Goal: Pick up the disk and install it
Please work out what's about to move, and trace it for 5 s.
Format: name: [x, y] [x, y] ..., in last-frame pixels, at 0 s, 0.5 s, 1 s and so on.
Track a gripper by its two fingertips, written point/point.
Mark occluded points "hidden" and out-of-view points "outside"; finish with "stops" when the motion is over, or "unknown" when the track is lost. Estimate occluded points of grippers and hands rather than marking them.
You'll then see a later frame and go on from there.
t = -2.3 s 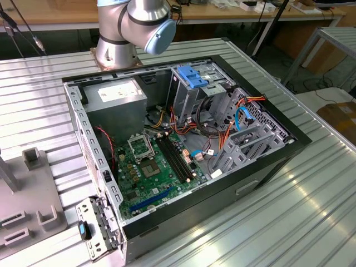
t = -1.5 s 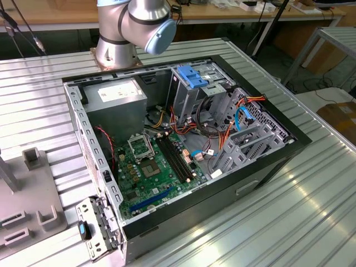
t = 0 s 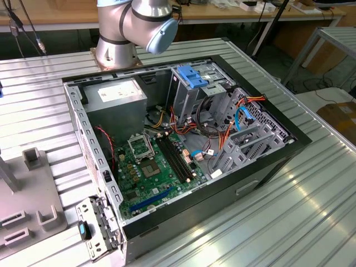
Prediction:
hard disk in blue caddy: [1, 89] [5, 70] [8, 59] [11, 52] [19, 50] [26, 47] [33, 45] [47, 43] [61, 42] [84, 40] [102, 39]
gripper: outside outside outside outside outside outside outside/[0, 14] [18, 3]/[23, 13] [37, 3]/[42, 12] [65, 2]/[71, 11] [84, 2]/[90, 11]

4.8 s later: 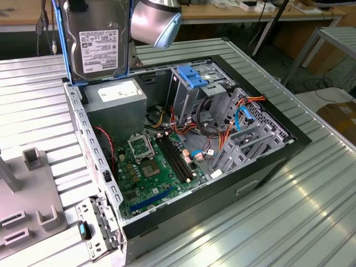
hard disk in blue caddy: [95, 39] [113, 38] [128, 36] [136, 36] [145, 35] [153, 34] [162, 33] [165, 33] [168, 33] [170, 33] [171, 34]
gripper: [77, 2]/[84, 11] [99, 2]/[105, 10] [117, 2]/[124, 10] [126, 1]/[133, 9] [128, 1]/[135, 9] [143, 1]/[150, 9] [151, 1]/[159, 9] [155, 1]/[163, 9] [160, 1]/[167, 9] stops

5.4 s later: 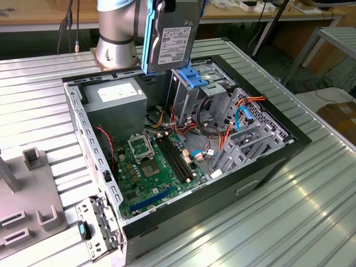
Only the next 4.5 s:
hard disk in blue caddy: [172, 34] [174, 35] [179, 37] [182, 36] [185, 37] [189, 40] [193, 44] [198, 45] [204, 44] [210, 44]
gripper: [161, 3]/[169, 10] [162, 4]/[170, 11] [169, 5]/[177, 13] [170, 5]/[178, 13] [175, 6]/[183, 13] [180, 10]/[188, 17] [184, 15]/[193, 23] [185, 15]/[194, 23] [195, 15]/[204, 23] [204, 15]/[213, 22]

